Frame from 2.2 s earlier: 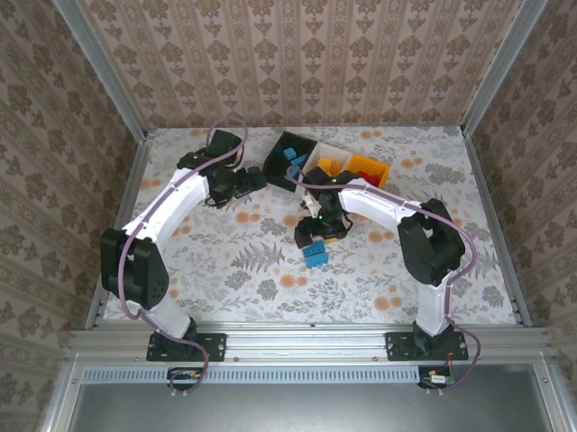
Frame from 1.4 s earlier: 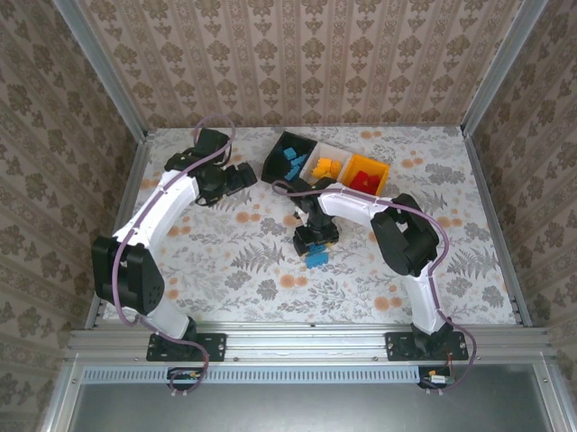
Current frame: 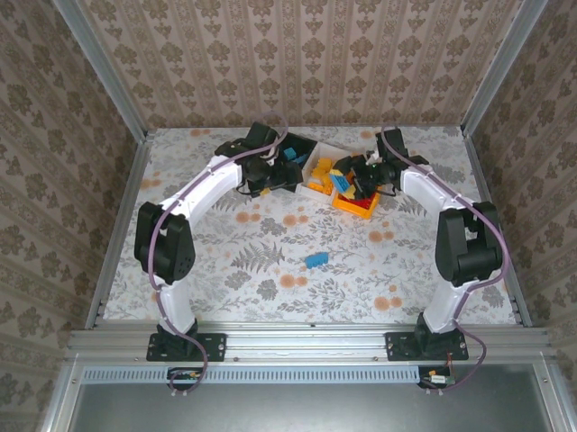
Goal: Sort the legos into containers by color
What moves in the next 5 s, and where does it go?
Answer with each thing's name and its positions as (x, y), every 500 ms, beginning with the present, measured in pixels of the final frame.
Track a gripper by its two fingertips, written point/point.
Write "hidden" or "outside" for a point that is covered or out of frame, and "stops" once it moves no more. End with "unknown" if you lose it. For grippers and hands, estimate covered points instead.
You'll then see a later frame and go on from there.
blue lego brick: (340, 182) (314, 165) (300, 152) stops
blue lego brick: (316, 260) (316, 260) (316, 260) (316, 260) (316, 260) (316, 260) (316, 260) (315, 260) (314, 260) (308, 255) (304, 252)
robot's left gripper: (269, 191)/(297, 182) (251, 199)/(280, 191) (228, 205)/(257, 195) (227, 205)/(256, 195) (259, 201)/(289, 197) (288, 222)/(317, 232) (311, 249)/(333, 269) (314, 256)/(331, 275) (314, 258)/(320, 265) (296, 247)/(304, 252) (287, 202)/(296, 202)
robot's right gripper: (332, 174)/(341, 190) (306, 155)/(314, 171) (288, 134)/(296, 154) (285, 129)/(295, 150) (306, 125)/(320, 145) (348, 183)/(367, 199) (356, 197)/(376, 213) (357, 200)/(377, 216) (356, 196)/(375, 212) (351, 183)/(369, 200) (349, 176)/(367, 192)

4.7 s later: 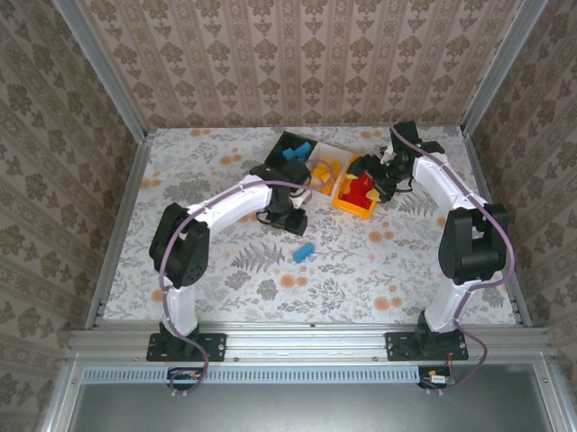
blue lego brick: (304, 252) (304, 252) (304, 252) (304, 252) (296, 244) (286, 219) (280, 153) (285, 159) (279, 161) stops
robot's left gripper: (290, 230)/(299, 233) (284, 186)/(292, 184) (302, 231)/(320, 238) (300, 247)/(316, 258) (297, 256)/(304, 260) (286, 221)/(292, 221) (281, 144)/(285, 141) (282, 160)/(293, 152) (261, 152)/(287, 141) (170, 205)/(201, 193) (161, 215)/(192, 208)
robot's right gripper: (349, 177)/(367, 194) (351, 173)/(368, 190) (355, 183)/(373, 199) (355, 183)/(374, 200) (355, 186)/(374, 203) (361, 191)/(379, 208) (362, 190)/(380, 208) (360, 181)/(377, 199) (365, 173)/(385, 189) (386, 193)/(414, 196) (380, 198)/(409, 196)

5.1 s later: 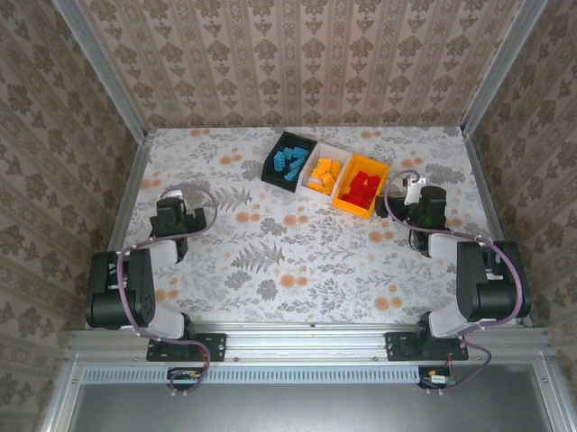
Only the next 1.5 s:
robot's left gripper: (164, 218)/(195, 212) (172, 207)/(203, 205) stops

